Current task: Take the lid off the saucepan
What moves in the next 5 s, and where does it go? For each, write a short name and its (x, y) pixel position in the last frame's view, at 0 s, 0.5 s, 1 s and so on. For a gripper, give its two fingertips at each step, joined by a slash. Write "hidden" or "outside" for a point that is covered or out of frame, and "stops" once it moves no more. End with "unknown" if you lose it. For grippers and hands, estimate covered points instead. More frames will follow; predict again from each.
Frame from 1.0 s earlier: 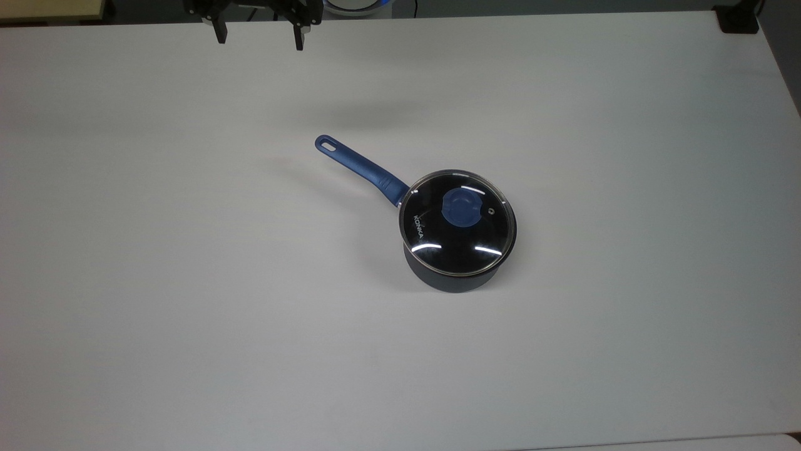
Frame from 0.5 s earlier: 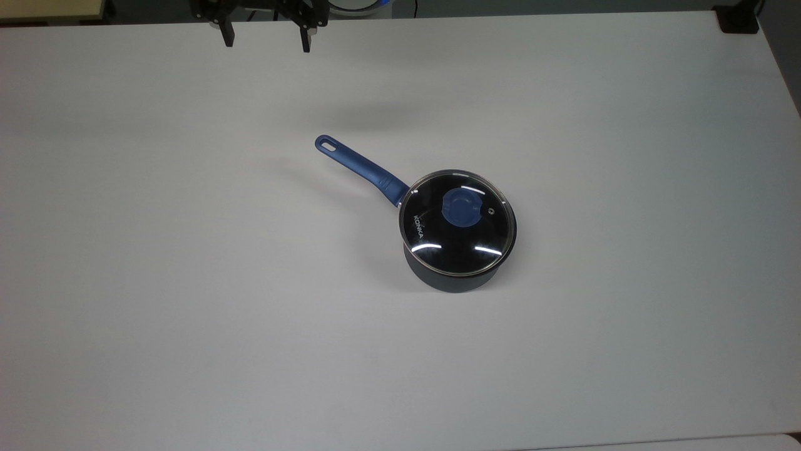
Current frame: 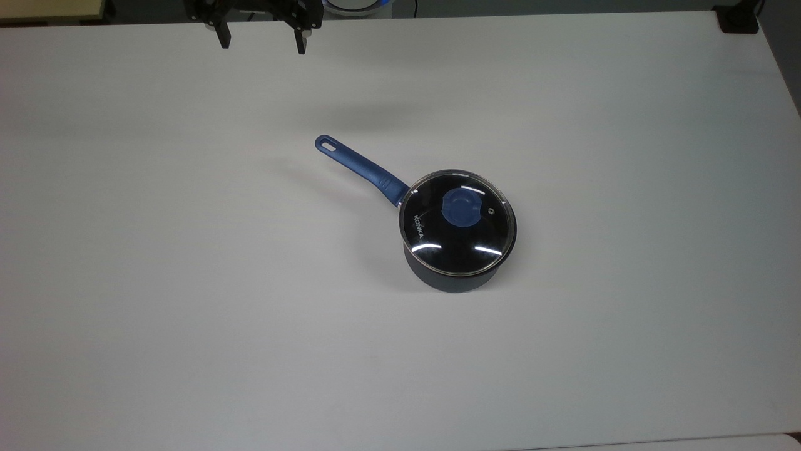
glass lid with blue knob: (457, 222) (457, 222) (457, 222) (457, 222) (457, 222) (459, 220) (436, 211) (354, 211) (268, 223) (249, 231) (245, 231)
gripper: (230, 45)/(299, 50) (298, 102)/(366, 103) (423, 192)/(488, 194) (435, 213)/(494, 214) (441, 218)/(485, 217) (445, 218)/(483, 217) (434, 200)/(474, 200) (320, 200)/(361, 206) (232, 222)/(269, 232) (225, 220)/(259, 230) (209, 215)/(262, 230)

